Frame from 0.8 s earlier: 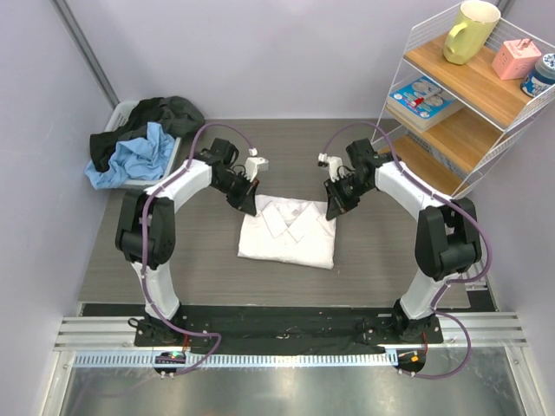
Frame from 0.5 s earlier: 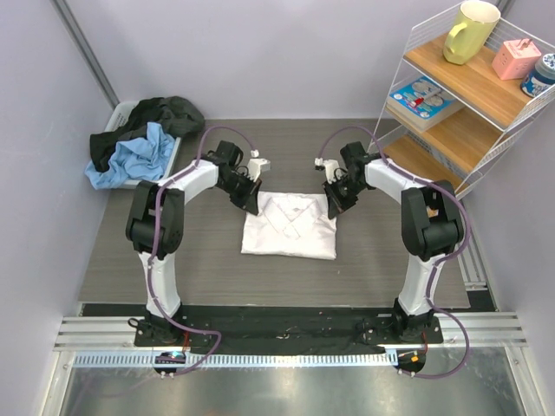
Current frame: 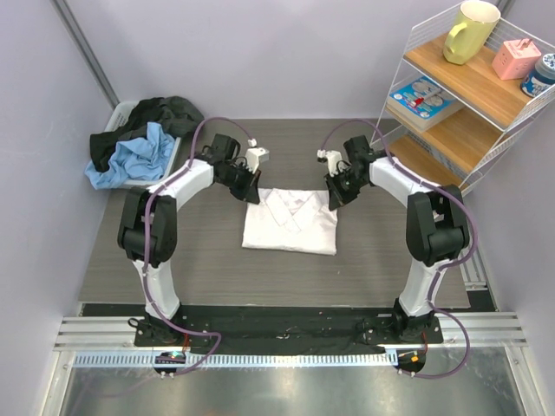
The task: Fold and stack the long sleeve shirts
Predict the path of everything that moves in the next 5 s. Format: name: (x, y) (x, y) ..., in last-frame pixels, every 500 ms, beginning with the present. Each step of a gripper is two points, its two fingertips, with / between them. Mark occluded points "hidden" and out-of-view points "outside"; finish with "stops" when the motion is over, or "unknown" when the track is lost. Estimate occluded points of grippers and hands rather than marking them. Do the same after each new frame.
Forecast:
white folded shirt: (290, 221) (288, 214) (287, 212) (287, 213) (285, 214) (257, 223) (195, 241) (154, 244) (138, 241) stops
robot's left gripper: (260, 202)/(260, 202) (248, 199)/(256, 203) (221, 156)/(245, 169) (274, 198)/(291, 219) (285, 198)/(294, 221) (253, 215)/(259, 236) (186, 240)/(192, 261) (148, 240)/(152, 260) (135, 237)/(133, 258) (134, 210)/(135, 234) (135, 221)/(152, 243)
robot's right gripper: (331, 209)/(331, 209) (327, 203)/(336, 199) (327, 174)/(351, 164) (335, 191)/(360, 182) (342, 187)/(369, 180) (343, 188)/(370, 181) (343, 190)/(369, 184) (342, 191)/(368, 185) (343, 192)/(368, 186) (342, 188)/(367, 182) (339, 185)/(365, 180)

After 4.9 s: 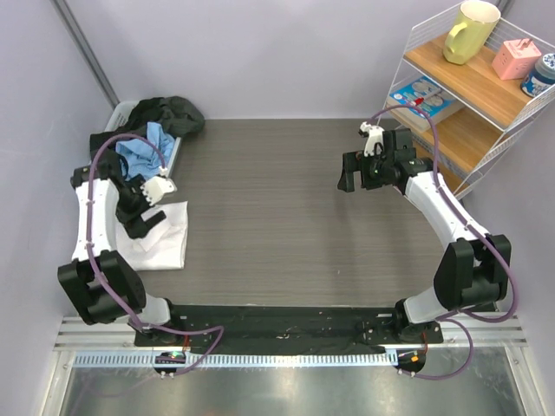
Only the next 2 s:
robot's left gripper: (131, 210)/(145, 236) (136, 241)/(164, 244) (138, 242)/(165, 239) (137, 234)/(164, 233) (168, 151)/(200, 162)

